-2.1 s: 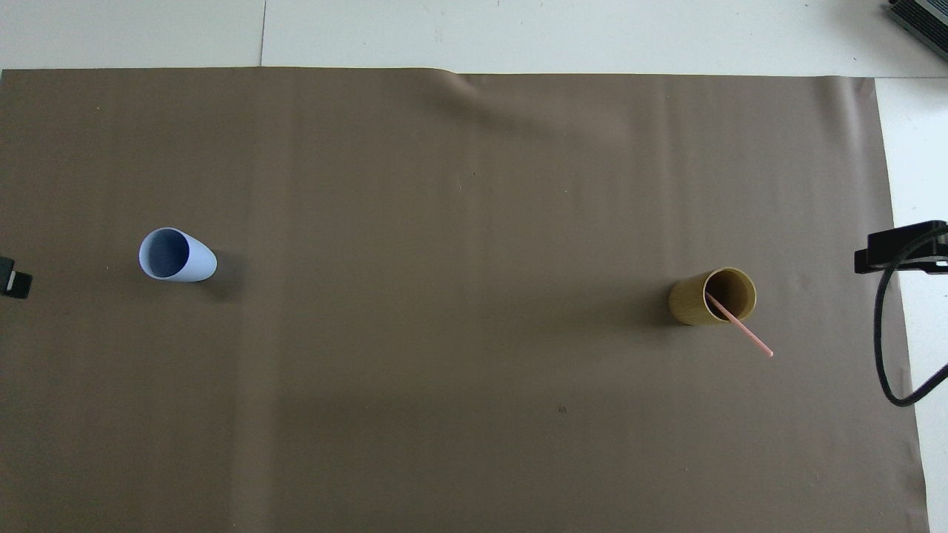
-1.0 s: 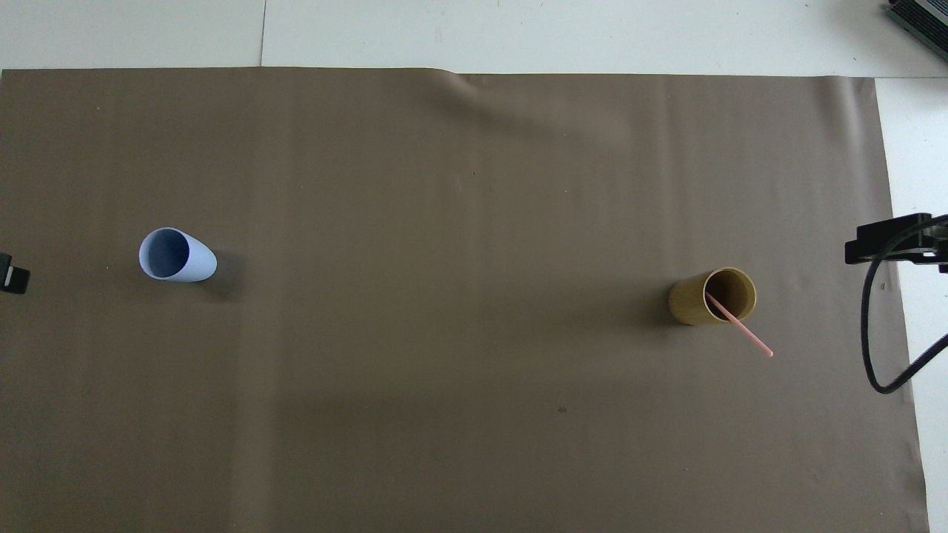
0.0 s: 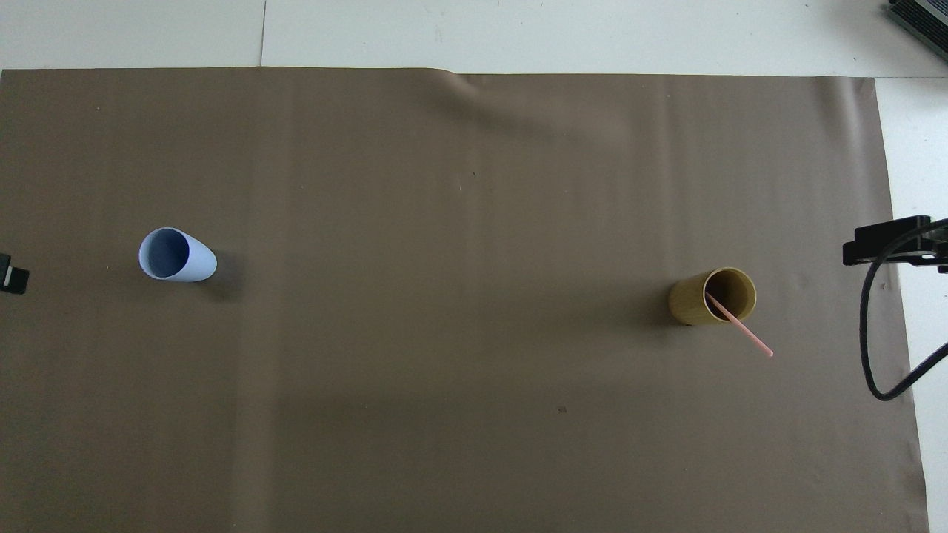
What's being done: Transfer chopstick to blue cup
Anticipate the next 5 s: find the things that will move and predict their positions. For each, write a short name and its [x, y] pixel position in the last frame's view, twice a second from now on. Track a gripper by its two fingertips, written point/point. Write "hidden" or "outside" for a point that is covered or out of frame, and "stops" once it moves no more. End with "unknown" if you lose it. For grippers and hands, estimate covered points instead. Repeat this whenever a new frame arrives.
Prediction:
blue cup: [178, 256] [178, 256] [178, 256] [178, 256] [178, 256] [178, 256] [178, 256] [178, 256] [175, 253] [175, 248] [189, 237]
robot's left gripper: [13, 280]/outside [18, 276]/outside [11, 252]/outside [30, 238]/outside [59, 221]/outside [104, 232]/[32, 228] [140, 240]/[79, 238] [161, 241]/[107, 241] [158, 247]/[139, 248] [154, 248]/[150, 248] [165, 236]/[162, 236]

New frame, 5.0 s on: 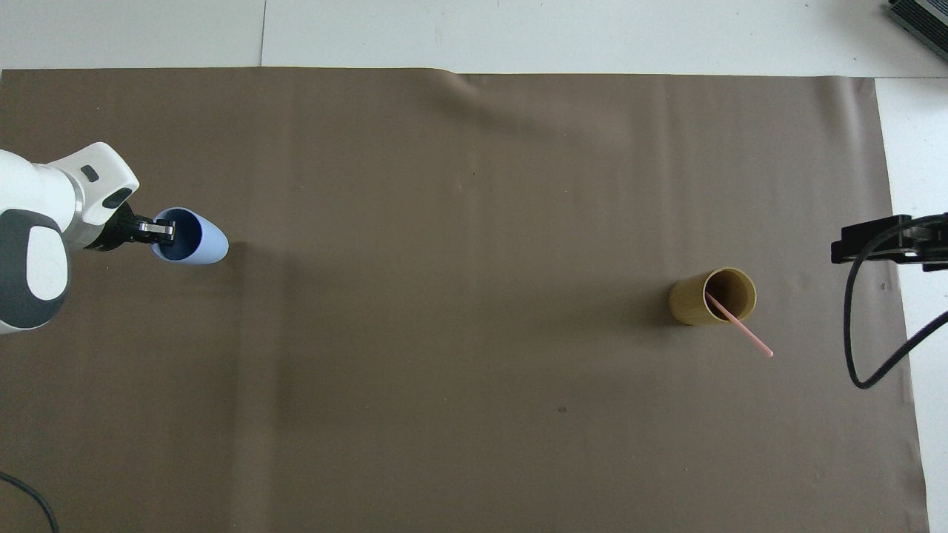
blue cup: [190, 237] [317, 258] [438, 298] [491, 327] [498, 332] stops
pink chopstick: [736, 321] [736, 321] [736, 321] [736, 321] [736, 321] [736, 321] [736, 320] [738, 317] [745, 317] [770, 325] [700, 326]
robot's left gripper: [166, 236]/[162, 236] [300, 247]/[297, 247] [429, 300]/[425, 299] [472, 326]/[469, 326] [489, 328]/[456, 329] [482, 305]/[421, 309] [315, 279]/[246, 280] [104, 235]/[19, 229] [65, 229]/outside [73, 280]/outside [72, 282]/outside
robot's right gripper: [923, 260]/[837, 252] [886, 265]/[805, 259] [849, 273]/[771, 271] [807, 317]/[740, 320] [789, 350]/[728, 353] [784, 345]/[725, 348] [763, 351]/[734, 354] [753, 350]/[749, 351] [767, 354]/[763, 355] [811, 373]/[806, 374] [729, 383]/[724, 383]

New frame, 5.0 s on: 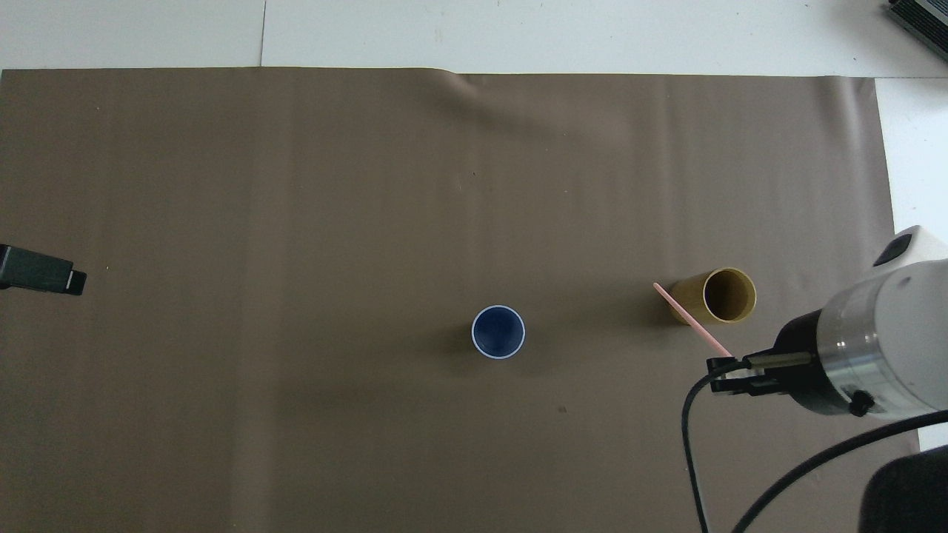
pink chopstick: [699, 326] [570, 321] [494, 337] [490, 363] [499, 366] stops
robot's right gripper: [728, 383]/[723, 383] [558, 374]/[553, 374] [492, 391]/[487, 390] [488, 410]/[483, 409] [495, 409]/[490, 408] [497, 401]/[489, 399] [528, 394]/[471, 379] [613, 308]/[543, 299] [697, 257]/[617, 240] [787, 253]/[698, 226] outside/[859, 247]

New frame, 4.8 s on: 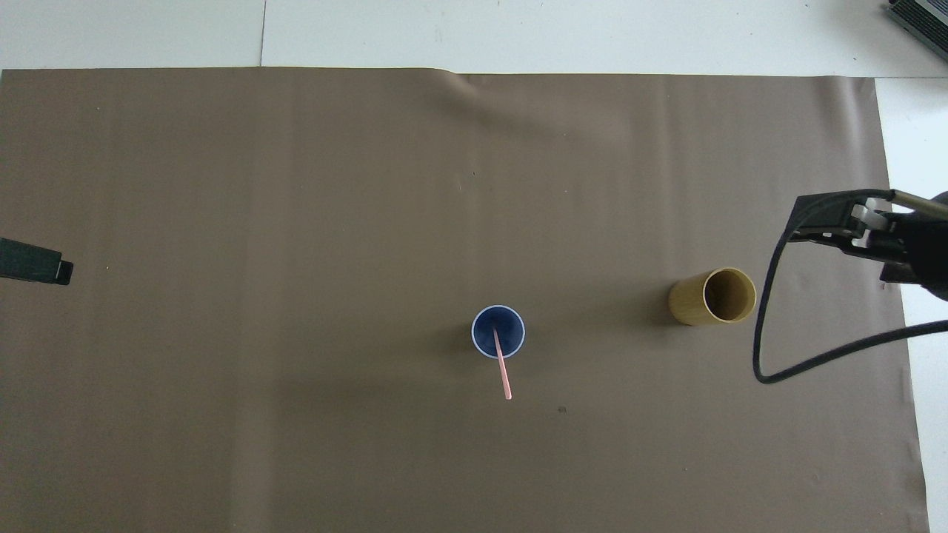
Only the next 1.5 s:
robot's right gripper: [885, 267]/[794, 230] [945, 278]/[854, 264] [919, 277]/[833, 264] [920, 277]/[834, 264]

